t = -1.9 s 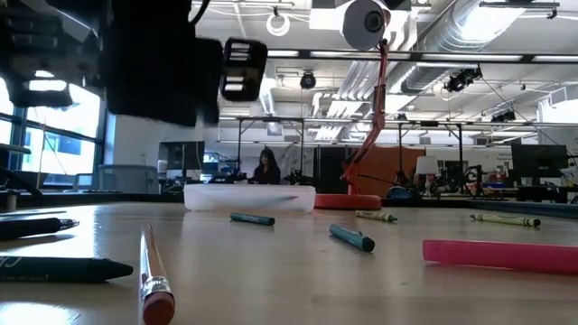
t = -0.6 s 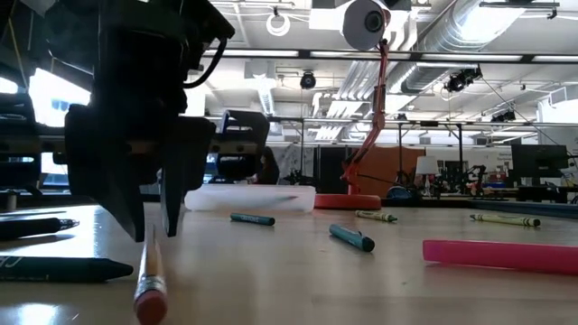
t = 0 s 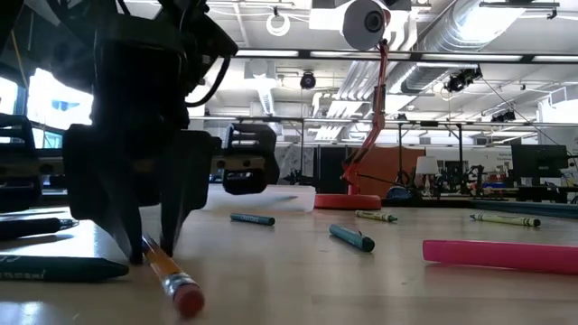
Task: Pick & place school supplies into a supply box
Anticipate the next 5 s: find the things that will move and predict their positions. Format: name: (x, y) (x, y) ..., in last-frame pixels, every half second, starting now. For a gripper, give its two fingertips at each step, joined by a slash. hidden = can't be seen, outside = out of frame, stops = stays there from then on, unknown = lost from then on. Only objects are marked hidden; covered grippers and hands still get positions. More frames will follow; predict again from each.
orange pencil with eraser: (165, 268) (241, 255) (287, 246) (292, 246) (293, 246) (295, 247) (305, 252) (286, 155) (285, 141) (297, 188) (288, 192)
robot's left gripper: (169, 256)/(136, 261) (240, 161)/(239, 161) (240, 30)/(231, 28) (290, 114)/(247, 111) (310, 200)/(268, 204) (315, 254)/(270, 261) (286, 283)/(278, 284) (294, 149)/(289, 148) (290, 104)/(289, 104) (272, 149)/(272, 149) (250, 97)/(249, 95)

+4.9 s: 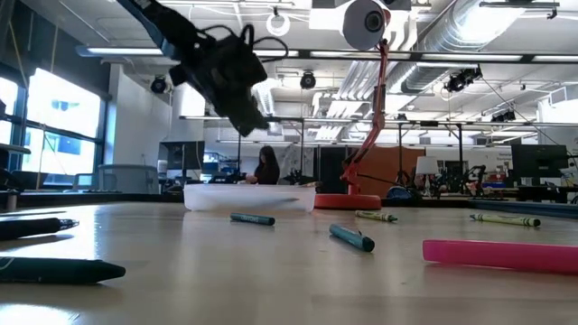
black click pen: (33, 227) (33, 227) (33, 227) (33, 227) (34, 227) (39, 227) (41, 227) (79, 157) (201, 84) (230, 137) (248, 190)
robot's left gripper: (267, 123)/(267, 122) (190, 41)/(186, 36) outside (83, 80)/(78, 65) (54, 180)/(57, 177) (37, 227)/(42, 226) (41, 249)/(45, 251) (104, 162)/(107, 162) (217, 85)/(219, 85) (263, 161)/(265, 161) (265, 194)/(270, 196)

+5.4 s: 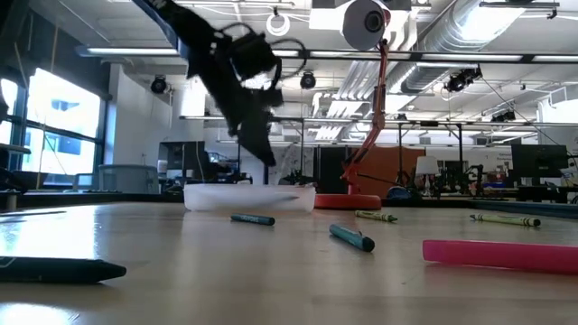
pink highlighter: (506, 256) (506, 256) (506, 256) (506, 256) (506, 256) (506, 256) (506, 256) (506, 256) (506, 256) (504, 253) (455, 143)
robot's left gripper: (271, 162)/(276, 162) (254, 37)/(257, 27) outside outside outside outside outside outside outside outside outside
robot's right gripper: outside outside outside outside outside (454, 108)/(443, 113) outside (537, 137)/(501, 150) (499, 210)/(471, 205) outside/(457, 305) (403, 187)/(402, 185)

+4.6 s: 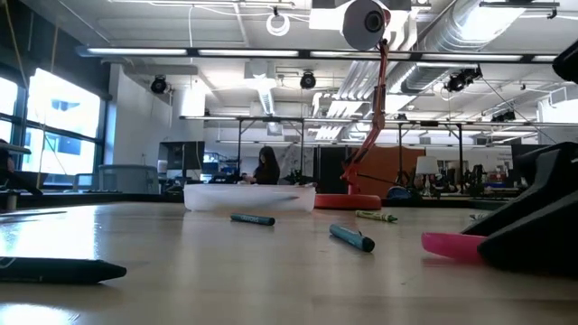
pink highlighter: (504, 252) (443, 116) (294, 122) hidden hidden hidden hidden hidden hidden hidden hidden
robot's right gripper: outside/(456, 310) (364, 118)/(364, 117) (269, 125)/(270, 124) (235, 177)/(237, 175) (256, 130)/(258, 127) outside outside outside outside outside outside

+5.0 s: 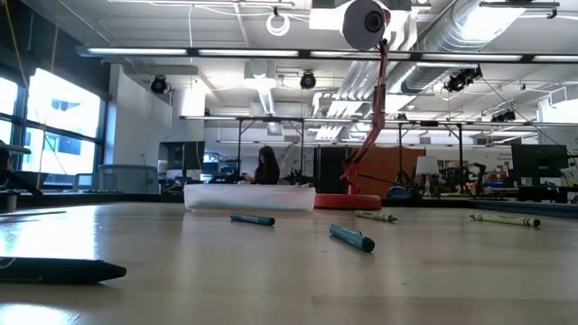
robot's right gripper: outside outside outside outside outside outside outside outside (371, 113)/(371, 113) (294, 100)/(294, 100) (399, 122)/(399, 122)

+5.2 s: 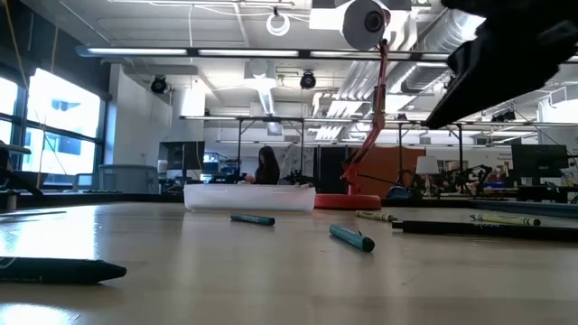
slim black pen: (489, 230) (489, 230) (488, 230) (488, 229) (488, 229) (426, 212) (350, 190) (273, 169) hidden hidden hidden
robot's right gripper: (432, 124)/(432, 124) (443, 144)/(437, 142) (451, 157)/(447, 155) (461, 251)/(457, 236) (463, 277)/(464, 269) (445, 269)/(444, 265) (321, 110)/(321, 110) (244, 163)/(244, 163) (246, 180)/(250, 176) (264, 193)/(266, 188) (246, 147)/(250, 143)

